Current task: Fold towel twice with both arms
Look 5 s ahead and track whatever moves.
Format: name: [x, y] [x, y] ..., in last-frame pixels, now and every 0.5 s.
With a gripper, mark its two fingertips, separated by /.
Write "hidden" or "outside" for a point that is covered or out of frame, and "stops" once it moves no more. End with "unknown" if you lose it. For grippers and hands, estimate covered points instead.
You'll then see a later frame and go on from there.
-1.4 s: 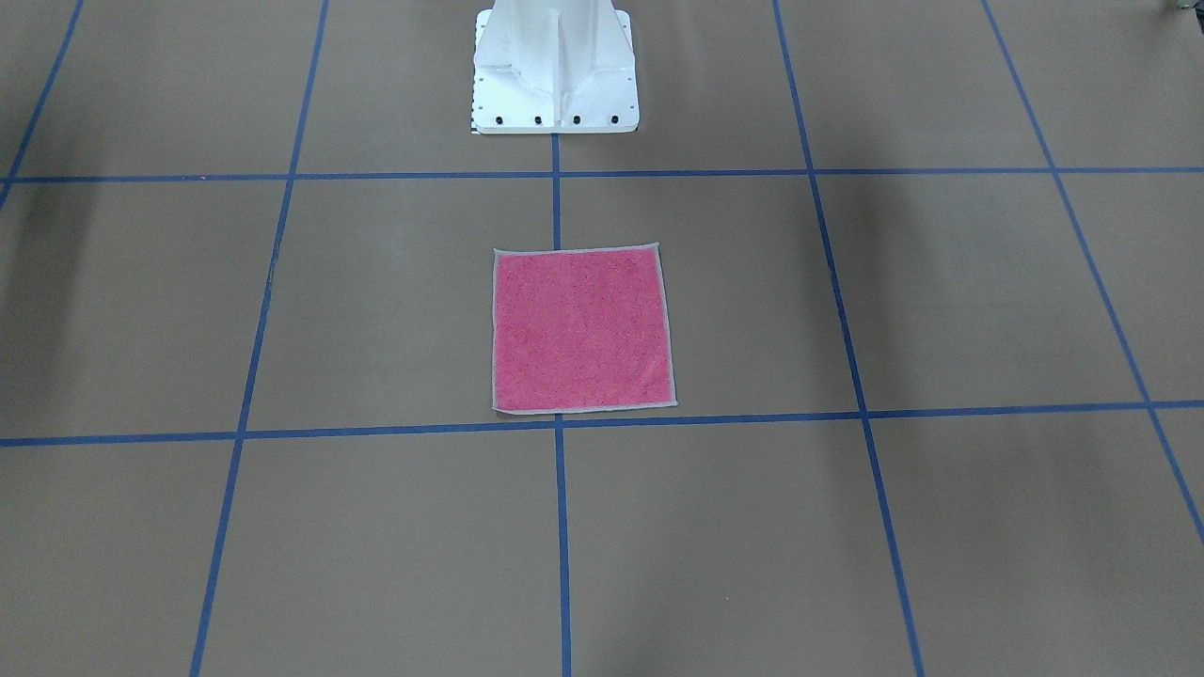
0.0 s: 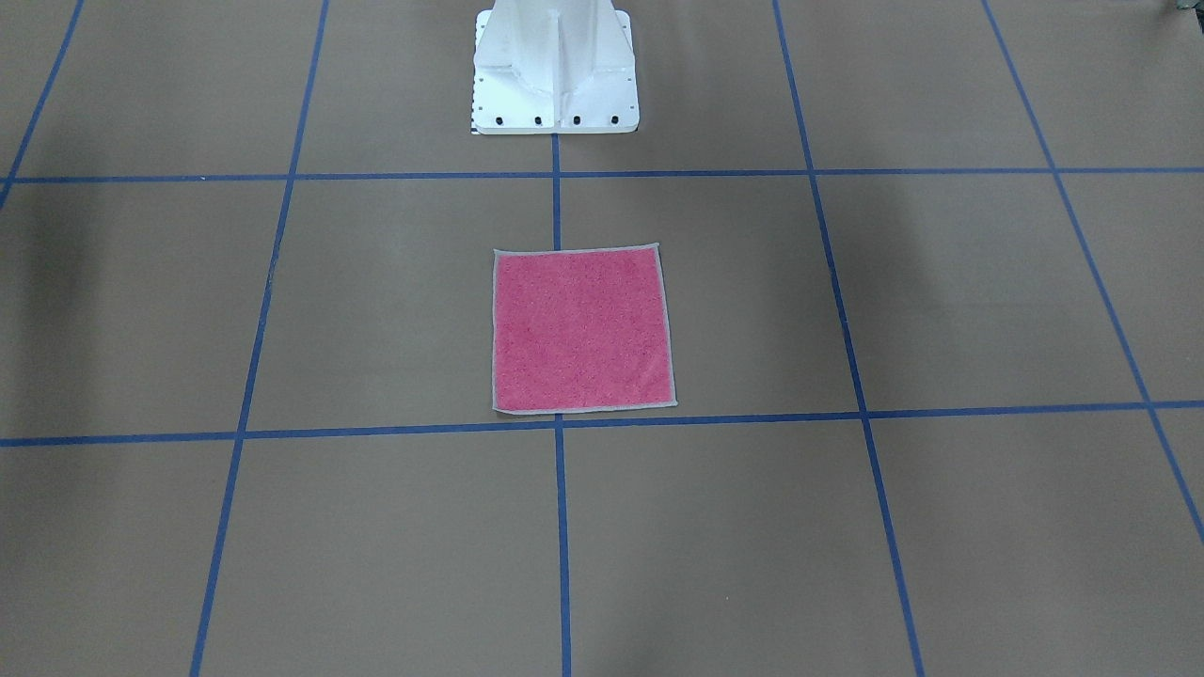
robot's left gripper: outside [1146, 355]/[1065, 343] [844, 332]/[783, 333] [707, 285]/[655, 291] [667, 250]/[616, 255] [663, 247]/[615, 252] [661, 251]/[618, 257] [660, 254]/[620, 259] stops
robot's right gripper: outside [1, 414]/outside [149, 407]/[71, 419] [297, 324]/[232, 334] [356, 300]/[292, 310] [365, 293]/[301, 304] stops

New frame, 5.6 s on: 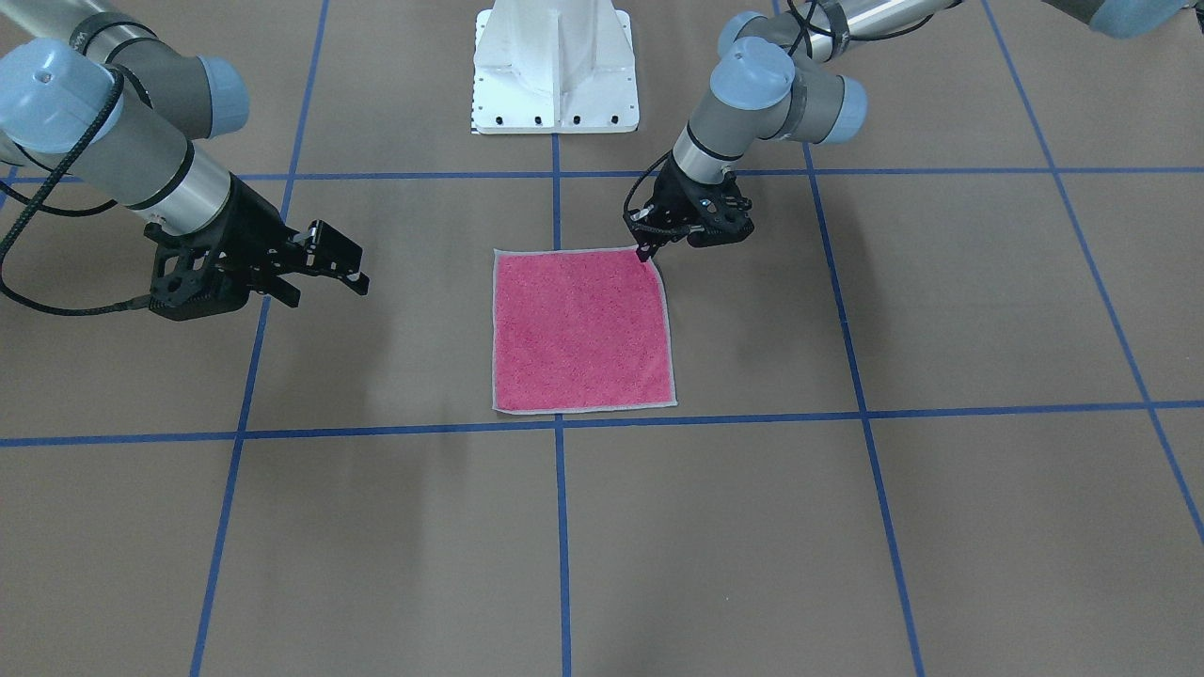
robot's right gripper: [365, 289]/[302, 301] [382, 277]/[320, 290] [465, 258]/[404, 269] [508, 250]/[449, 260] [522, 253]/[464, 260] [524, 254]/[470, 260] [523, 253]/[475, 258] [517, 256]/[483, 259] [513, 258]/[486, 260] [511, 262]/[488, 264] [505, 262]/[501, 262]

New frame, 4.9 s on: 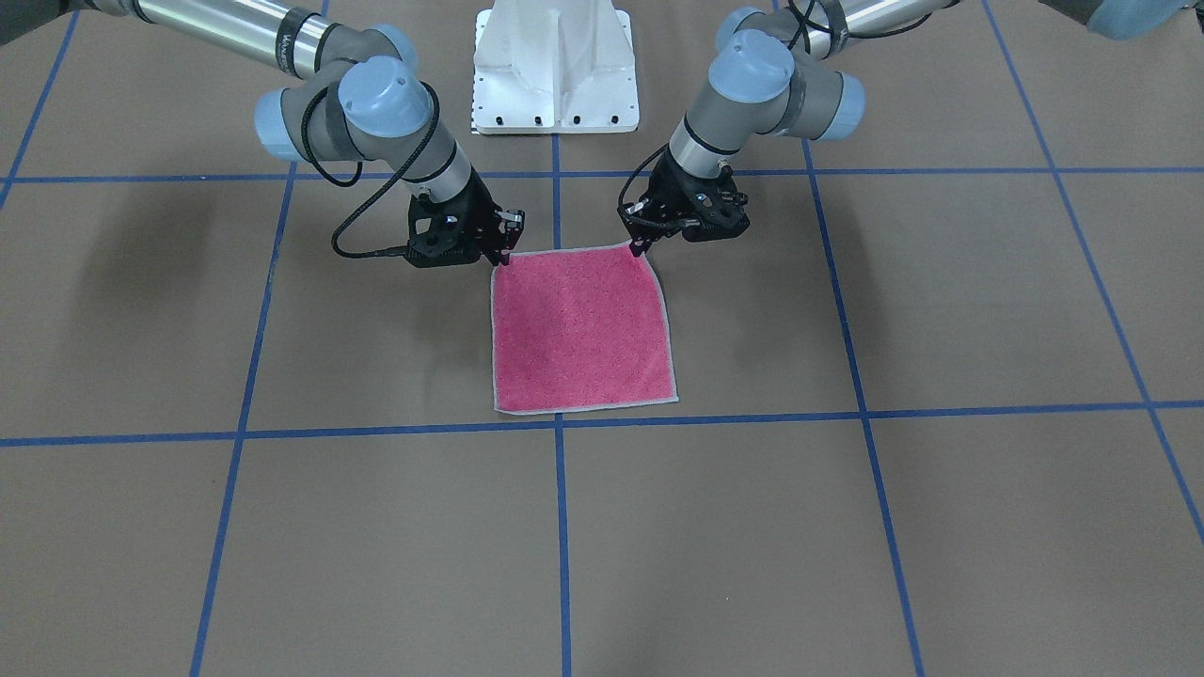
pink and grey towel: [581, 329] [579, 324] [576, 319] [574, 318] [574, 325] [574, 331] [574, 339] [574, 346] stops
robot's left gripper: [634, 254]/[634, 254] [633, 254]/[633, 254] [631, 250]/[631, 250] [627, 241]/[627, 241] [624, 240]/[624, 240] [640, 265]/[640, 265] [637, 305]/[636, 305] [644, 326]/[644, 326] [653, 336]/[653, 336] stops
robot's right gripper: [508, 262]/[498, 263] [505, 259]/[505, 259] [506, 247]/[506, 247] [499, 230]/[499, 230] [492, 243]/[492, 243] [484, 279]/[484, 279] [482, 306]/[482, 306] [493, 328]/[493, 328] [488, 353]/[488, 353] stops

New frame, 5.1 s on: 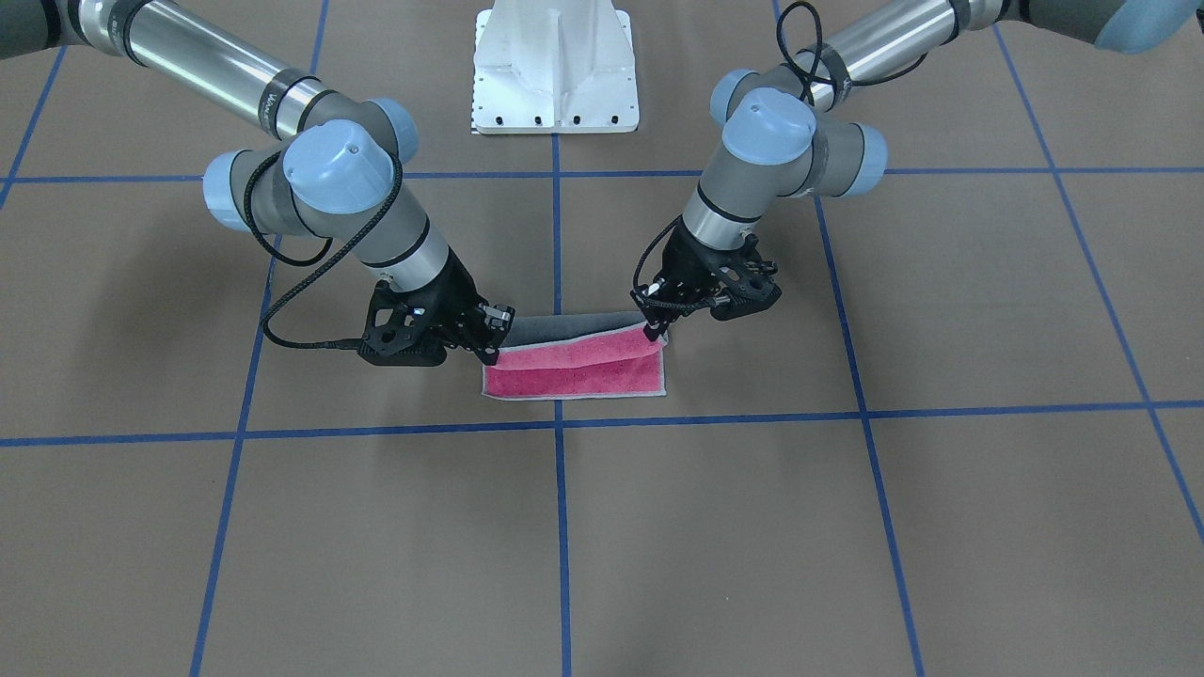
pink and grey towel: [574, 355] [575, 357] [578, 359] [578, 359] [578, 359] [578, 359] [578, 359] [577, 340] [575, 312] [574, 285] [586, 271]
robot's left gripper: [650, 338]/[650, 338] [647, 340]/[647, 340] [680, 343]/[640, 354] [695, 346]/[644, 361] [708, 349]/[657, 366] [709, 349]/[658, 367] [711, 350]/[660, 367] [714, 351]/[663, 369] [721, 356]/[669, 374] [726, 359]/[675, 376] [733, 361]/[681, 379]
robot's right gripper: [493, 361]/[493, 361] [498, 360]/[497, 360] [508, 368]/[453, 367] [507, 360]/[446, 353] [511, 341]/[453, 328] [519, 333]/[468, 321] [510, 332]/[479, 325] [495, 330]/[494, 329] [504, 283]/[503, 283] [548, 213]/[548, 213] [601, 172]/[600, 172]

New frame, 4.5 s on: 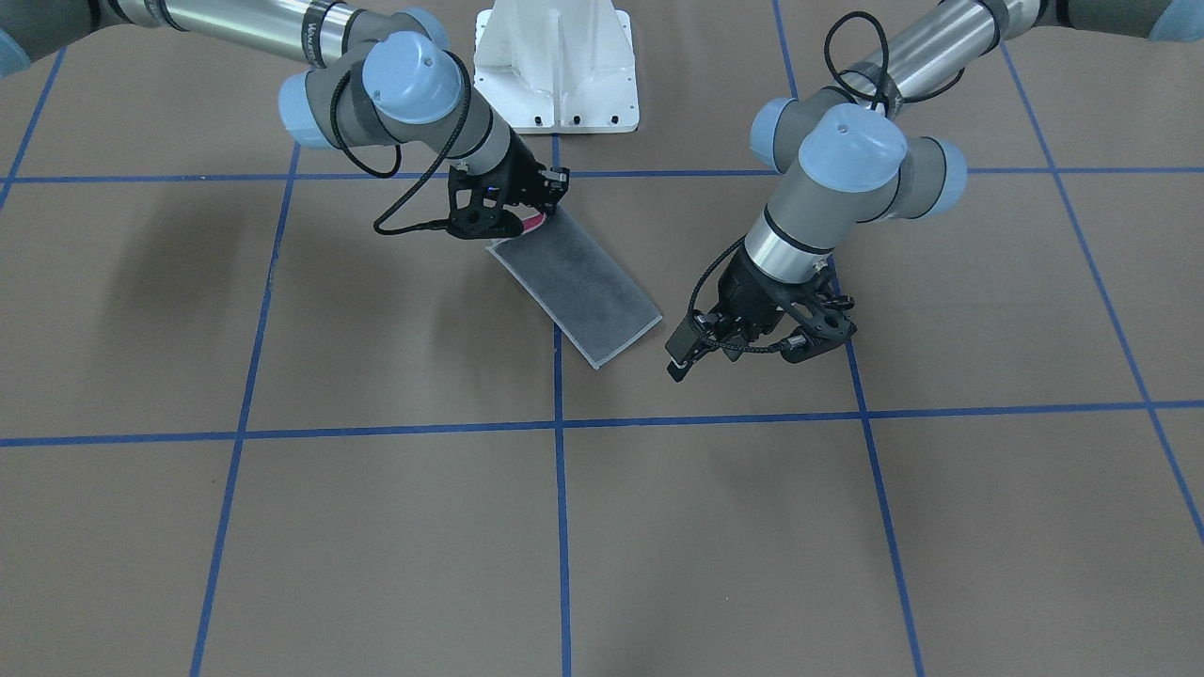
pink and grey towel: [574, 284] [586, 270] [599, 256] [607, 246] stops
robot's left gripper: [726, 359]/[675, 376] [733, 361]/[681, 379] [735, 359]/[683, 376] [719, 333]/[668, 349] [690, 294]/[640, 309] [635, 246]/[587, 259] [620, 227]/[572, 238] [626, 231]/[579, 242] [637, 236]/[589, 246] [665, 212]/[618, 221] [646, 187]/[600, 196]
robot's right gripper: [550, 211]/[549, 211] [602, 171]/[602, 171] [629, 168]/[601, 172] [590, 199]/[529, 206] [480, 282]/[420, 283] [413, 328]/[350, 331] [406, 335]/[343, 338] stops

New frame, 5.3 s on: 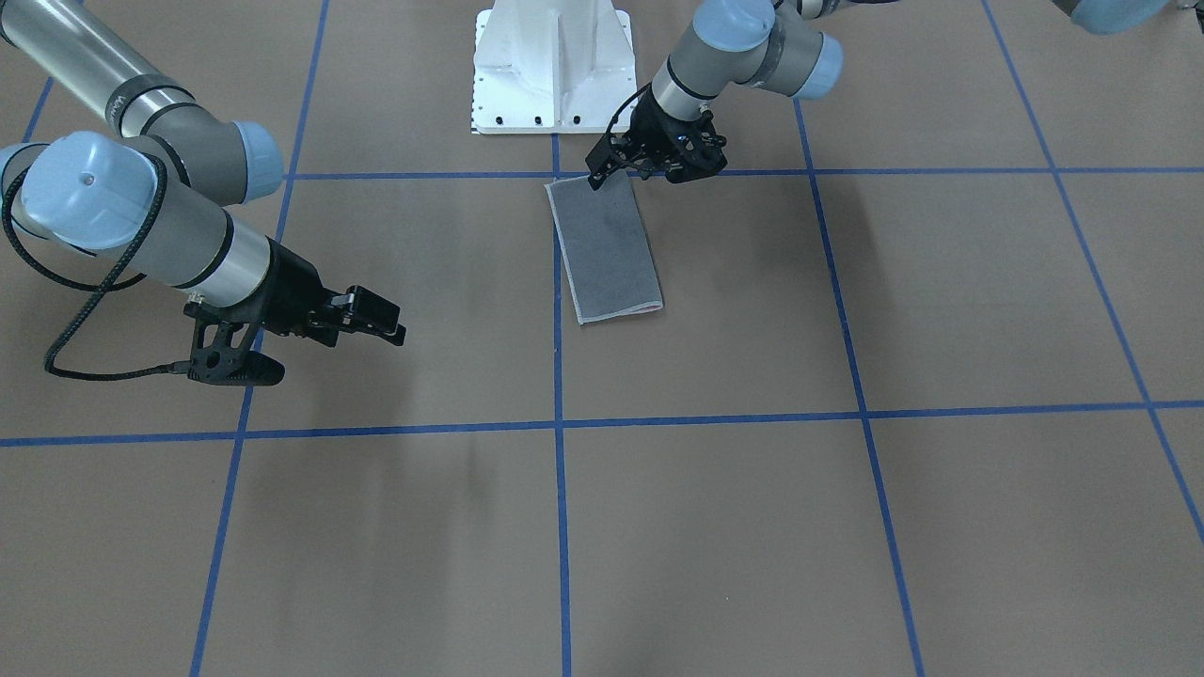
pink and grey towel: [604, 246] [604, 246] [604, 246] [604, 246] [605, 248] [610, 256] [614, 265] [615, 279] [615, 289] [617, 299] [621, 308]
robot's left gripper: [637, 178]/[592, 187] [628, 174]/[587, 181] [627, 176]/[589, 183] [617, 180]/[596, 184] [602, 177]/[601, 177] [600, 181]/[600, 181] [620, 218]/[619, 218] [607, 252]/[607, 252] [610, 269]/[610, 270] [619, 279]/[618, 279] [625, 291]/[624, 291]

